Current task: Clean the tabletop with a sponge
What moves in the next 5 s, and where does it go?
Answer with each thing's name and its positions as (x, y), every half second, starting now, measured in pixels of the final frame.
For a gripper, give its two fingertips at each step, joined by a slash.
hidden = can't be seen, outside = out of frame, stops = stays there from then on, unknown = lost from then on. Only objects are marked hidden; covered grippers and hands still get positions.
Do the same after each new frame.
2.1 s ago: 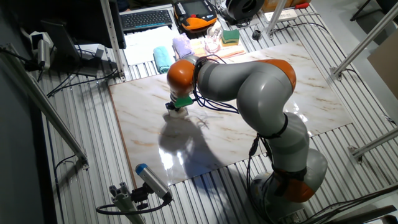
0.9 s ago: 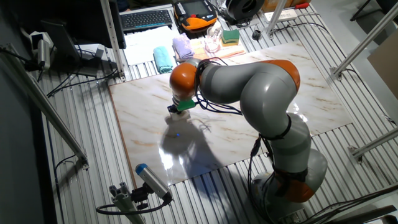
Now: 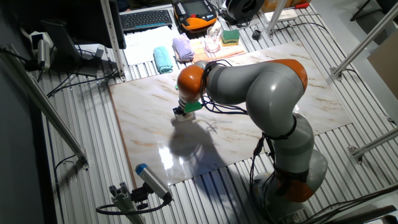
white sponge: (185, 116) (187, 117) (189, 117) (192, 117) (195, 116) (198, 114) (201, 113) (205, 110) (208, 107) (202, 108) (196, 109)
gripper: (184, 112)/(184, 112) (186, 112)/(187, 112) (188, 112)/(188, 112) (190, 112)/(190, 112) (191, 112)/(192, 112) (195, 110)/(195, 110) (199, 108)/(199, 107) (202, 105)/(203, 105) (206, 103)/(206, 103) (201, 104)/(202, 104) (196, 106)/(196, 106)

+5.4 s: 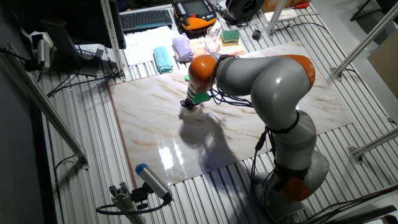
white sponge: (192, 110) (186, 108) (183, 106) (184, 104) (185, 103) (189, 102) (193, 100) (196, 98) (198, 98) (201, 97) (203, 96)
gripper: (190, 106)/(191, 106) (185, 104)/(185, 104) (181, 102)/(181, 102) (182, 100)/(183, 100) (185, 100)/(185, 99) (188, 97)/(189, 97) (192, 96)/(192, 96) (195, 94)/(195, 93) (196, 94)/(197, 94) (198, 94)/(199, 94) (202, 93)/(202, 92)

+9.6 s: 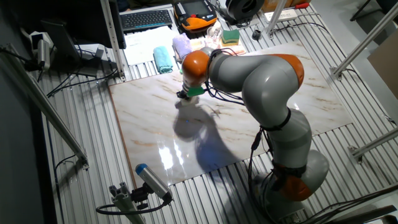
white sponge: (188, 100) (184, 104) (183, 106) (182, 106) (182, 103) (181, 100) (180, 97) (181, 96) (186, 93) (191, 94) (193, 94)
gripper: (187, 96)/(187, 96) (183, 100)/(184, 100) (181, 104)/(181, 104) (183, 103)/(184, 103) (181, 99)/(182, 99) (180, 96)/(180, 96) (179, 93)/(180, 93) (181, 91)/(181, 91) (184, 89)/(185, 89) (190, 90)/(190, 90) (194, 90)/(195, 90)

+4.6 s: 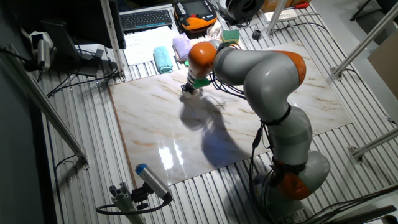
white sponge: (192, 94) (193, 94) (195, 93) (192, 93) (188, 95) (184, 97) (181, 99) (181, 105) (182, 110) (187, 114) (190, 117)
gripper: (190, 90)/(191, 90) (195, 89)/(196, 89) (195, 90)/(196, 89) (191, 89)/(191, 89) (186, 90)/(186, 90) (181, 91)/(182, 91) (180, 95)/(181, 95) (181, 101)/(181, 101) (182, 107)/(183, 107) (186, 110)/(187, 110) (189, 113)/(189, 113)

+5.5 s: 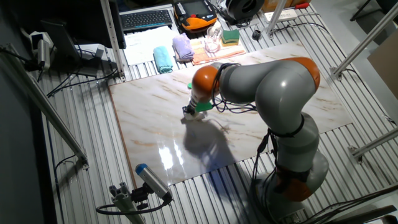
white sponge: (193, 116) (196, 110) (201, 105) (201, 98) (200, 95) (196, 97) (191, 99) (190, 99) (194, 96) (197, 94) (195, 91)
gripper: (191, 112)/(192, 111) (195, 106)/(195, 106) (198, 102)/(198, 102) (199, 95)/(200, 94) (198, 92)/(199, 92) (196, 91)/(196, 91) (190, 93)/(190, 93) (188, 98)/(188, 97) (194, 92)/(194, 92) (195, 90)/(196, 90) (195, 87)/(196, 87)

